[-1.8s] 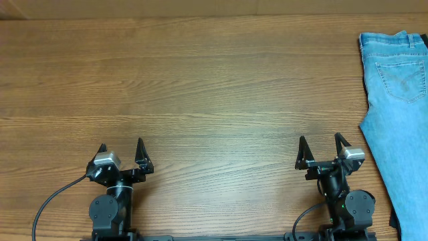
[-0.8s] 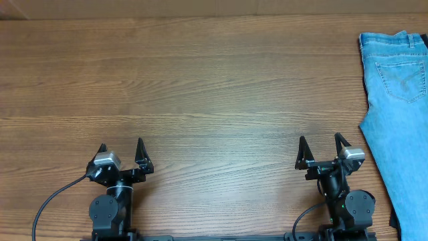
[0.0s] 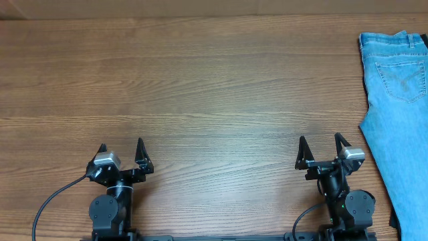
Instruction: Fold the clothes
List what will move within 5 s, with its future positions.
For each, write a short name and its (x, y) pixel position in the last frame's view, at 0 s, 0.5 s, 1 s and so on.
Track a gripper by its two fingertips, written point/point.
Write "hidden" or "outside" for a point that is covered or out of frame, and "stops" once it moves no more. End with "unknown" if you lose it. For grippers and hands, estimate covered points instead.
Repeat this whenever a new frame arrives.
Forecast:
blue jeans: (402, 122) (402, 122) (402, 122) (402, 122) (402, 122) (402, 122) (402, 122) (402, 122) (406, 120) (407, 117) (326, 126)
robot's right gripper: (302, 137)/(336, 135) (288, 145)/(305, 140) (297, 140)/(315, 128) (323, 47)/(361, 58) (357, 26)/(394, 32) (356, 52)/(388, 53) (359, 59)/(391, 59) (369, 65)/(382, 65) (380, 61)/(382, 61) (421, 7)/(424, 8) (238, 1)/(240, 2)

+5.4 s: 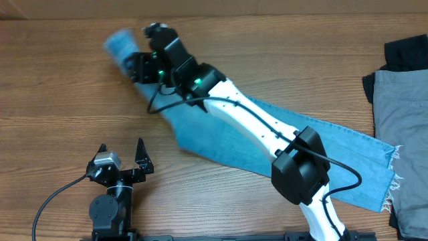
blue jeans: (251, 134) (243, 133) (237, 133) stops
robot's right gripper: (128, 63)/(148, 62) (210, 25)/(247, 30) (345, 25)/(393, 41) (391, 99)/outside (389, 139)/(407, 171) (386, 154)/(403, 185) (382, 165)/(395, 188) (386, 162)/(397, 183) (384, 168)/(391, 182) (391, 173)/(391, 173) (399, 167)/(400, 167)

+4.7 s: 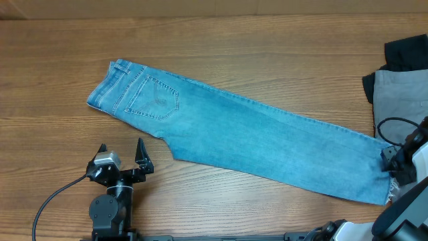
robot's right gripper: (394, 171)/(394, 171) (405, 160)/(405, 161) (396, 135)/(396, 135) (403, 132)/(403, 132) (405, 133)/(405, 134) (395, 147)/(398, 155) (399, 161)/(403, 168) (396, 163)/(399, 171) (397, 168)/(397, 168) (407, 149)/(407, 149) (407, 128)/(407, 128)

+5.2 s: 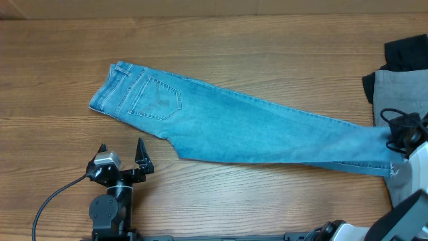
blue jeans: (237, 125) (237, 125) (237, 126) (237, 126) (237, 126) (237, 126) (237, 126) (236, 126) (213, 123) (190, 118) (170, 114)
robot's left gripper: (106, 145)/(140, 139) (106, 145)/(140, 139) (106, 145)/(140, 139) (116, 134)/(151, 137) (116, 114)/(155, 121) (105, 69)/(138, 67) (93, 104)/(120, 93) (100, 112)/(120, 104) (95, 111)/(96, 110) (36, 159)/(46, 142) (28, 137)/(48, 109)
robot's right gripper: (401, 130)/(401, 130) (386, 125)/(396, 150) (399, 88)/(409, 120) (306, 99)/(332, 117) (252, 111)/(283, 117) (251, 112)/(281, 120) (251, 113)/(281, 121) (252, 115)/(282, 122) (252, 115)/(282, 123) (253, 116)/(283, 124) (287, 81)/(312, 92)

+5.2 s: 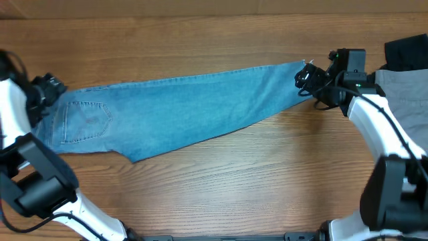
blue jeans: (160, 112) (160, 112) (160, 112) (160, 112) (159, 111) (159, 111) (156, 111) (153, 111) (150, 111) (150, 111) (157, 111)
robot's left gripper: (42, 117)/(64, 92) (65, 106)/(90, 85) (70, 103)/(92, 85) (81, 108)/(96, 97) (74, 116)/(94, 105) (73, 116)/(94, 104) (72, 115)/(93, 103) (61, 114)/(83, 101) (55, 116)/(78, 102) stops
robot's right gripper: (296, 77)/(316, 90) (291, 86)/(307, 96) (306, 96)/(309, 98) (312, 101)/(312, 101) (318, 101)/(318, 101) (310, 89)/(310, 89) (310, 94)/(310, 94) (340, 104)/(340, 104) (304, 93)/(304, 93) (290, 86)/(290, 86) (299, 91)/(299, 91)

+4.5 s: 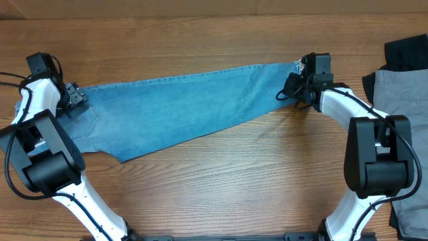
blue jeans: (150, 111) (157, 111) (168, 112) (179, 117) (190, 122) (193, 123) stops
robot's left gripper: (56, 117)/(79, 102) (55, 118)/(81, 102) (53, 114)/(79, 97) (54, 112)/(81, 95) (56, 116)/(84, 101) (51, 118)/(78, 99) (60, 104)/(84, 81) (84, 105)/(108, 84) (96, 105)/(121, 86) (109, 109)/(134, 91) (109, 109)/(135, 91)
robot's right gripper: (290, 86)/(290, 86) (299, 91)/(299, 91) (323, 97)/(323, 97) (347, 116)/(347, 116) (347, 95)/(369, 119) (336, 107)/(361, 125) (331, 117)/(352, 132) (334, 127)/(337, 128) (343, 100)/(369, 117) (345, 115)/(361, 125) (353, 122)/(353, 122)

